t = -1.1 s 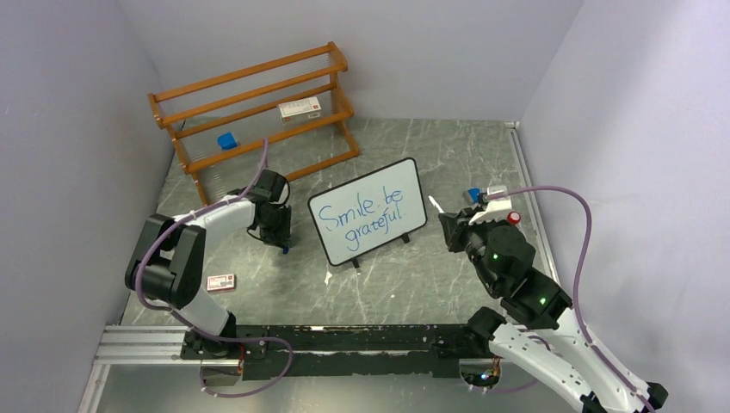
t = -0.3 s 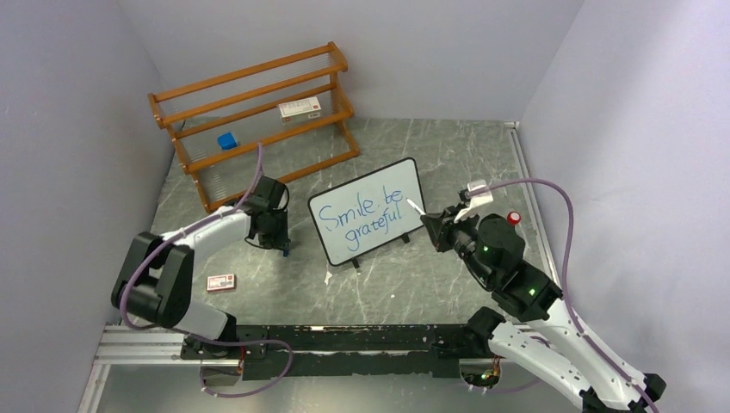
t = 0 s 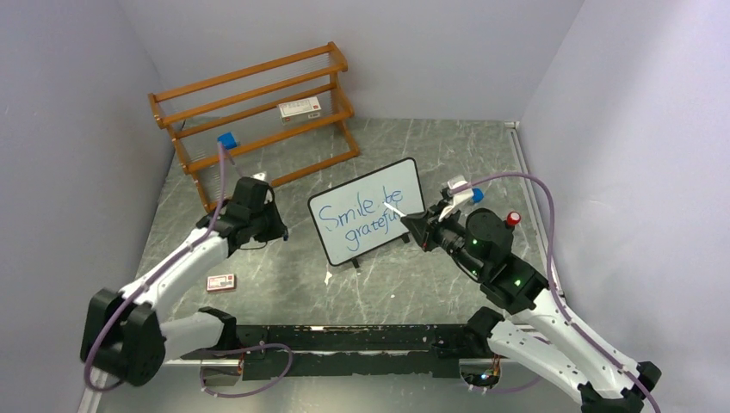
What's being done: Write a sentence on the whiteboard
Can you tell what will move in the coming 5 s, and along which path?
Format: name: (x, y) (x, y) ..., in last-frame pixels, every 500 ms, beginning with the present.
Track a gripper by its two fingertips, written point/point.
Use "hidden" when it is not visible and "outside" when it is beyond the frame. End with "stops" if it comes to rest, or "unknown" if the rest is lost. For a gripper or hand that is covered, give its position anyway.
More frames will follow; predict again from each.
white marker pen: (403, 214) (379, 215) (341, 230) (335, 222) (331, 220) (329, 219) (327, 218) (327, 218) (326, 218) stops
blue marker cap: (285, 235) (284, 211) (295, 191) stops
robot's left gripper: (284, 231)/(286, 230) (278, 206)/(280, 204) (292, 188)/(292, 187) stops
robot's right gripper: (404, 216)/(406, 215) (383, 215)/(385, 214) (344, 232)/(345, 230) (337, 224)/(339, 222) (332, 222)/(334, 220) (331, 221)/(333, 219) (330, 220)/(332, 218) (329, 220)/(331, 218) (328, 220)/(330, 218) stops

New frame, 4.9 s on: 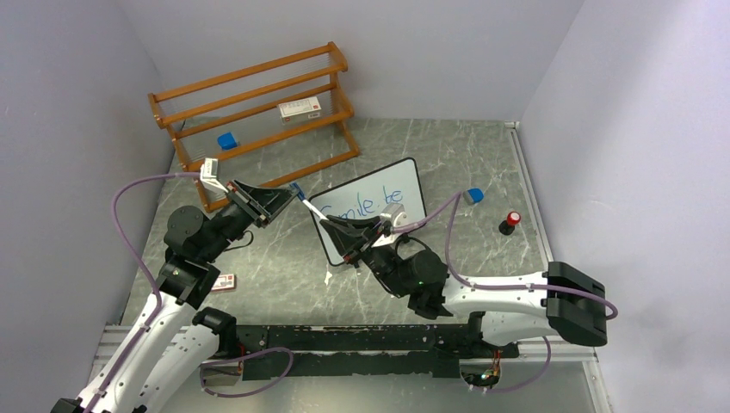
blue marker cap: (298, 192) (298, 188) (308, 183) (312, 188) (311, 193) (310, 196) (310, 197) hidden hidden hidden hidden
robot's left gripper: (296, 189)/(296, 189) (296, 187)/(296, 187) (293, 184)/(298, 184) (307, 173)/(310, 179) (311, 177)/(311, 182) (312, 182)/(312, 183) (313, 182)/(313, 183) (321, 200)/(327, 203) (265, 193)/(293, 197) (240, 212)/(275, 214) (232, 214)/(267, 215)
robot's right gripper: (323, 218)/(325, 216) (317, 210)/(319, 208) (323, 205)/(325, 203) (331, 208)/(333, 207) (329, 211)/(330, 210) (327, 213)/(328, 211) (327, 212)/(328, 210) (361, 191)/(363, 190) (418, 199)/(420, 200) (447, 239)/(449, 240) (443, 247)/(452, 253)

